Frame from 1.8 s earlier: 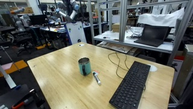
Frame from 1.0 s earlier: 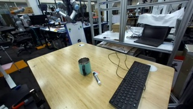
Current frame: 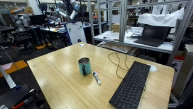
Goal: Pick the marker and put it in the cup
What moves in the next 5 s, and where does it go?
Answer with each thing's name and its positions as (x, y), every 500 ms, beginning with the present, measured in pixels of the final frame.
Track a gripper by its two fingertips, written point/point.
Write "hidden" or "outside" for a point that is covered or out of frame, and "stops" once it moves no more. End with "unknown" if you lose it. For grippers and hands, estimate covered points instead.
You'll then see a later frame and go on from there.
black two-finger gripper: outside outside outside outside (46, 13)/(65, 13) (51, 14)/(69, 14) (52, 15)/(70, 15) (66, 29)/(84, 26) (78, 45)/(93, 42) (82, 50)/(97, 47) (84, 54)/(99, 50)

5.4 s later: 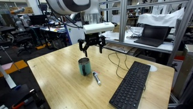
black and white marker: (96, 78) (96, 78) (96, 78) (96, 78) (96, 78) (96, 78) (99, 77) (100, 75) (100, 71) (95, 58) (87, 52)
black two-finger gripper: (87, 57)/(101, 53) (89, 64)/(103, 60) (92, 70)/(106, 66) (95, 77)/(108, 73) (94, 80)/(107, 76) (93, 83)/(106, 79) (97, 82)/(104, 80) (100, 80)/(103, 79) (99, 75)/(102, 74) (94, 63)/(98, 62) (86, 57)/(90, 56)

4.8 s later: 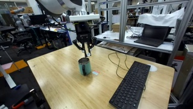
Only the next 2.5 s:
black and white marker: (87, 52) (86, 53) (88, 57) (87, 60) (86, 63) (85, 64)
black two-finger gripper: (86, 57)/(90, 56) (85, 57)/(89, 56) (87, 60)/(90, 59) (86, 61)/(91, 60) (84, 62)/(92, 60) (83, 58)/(94, 56)

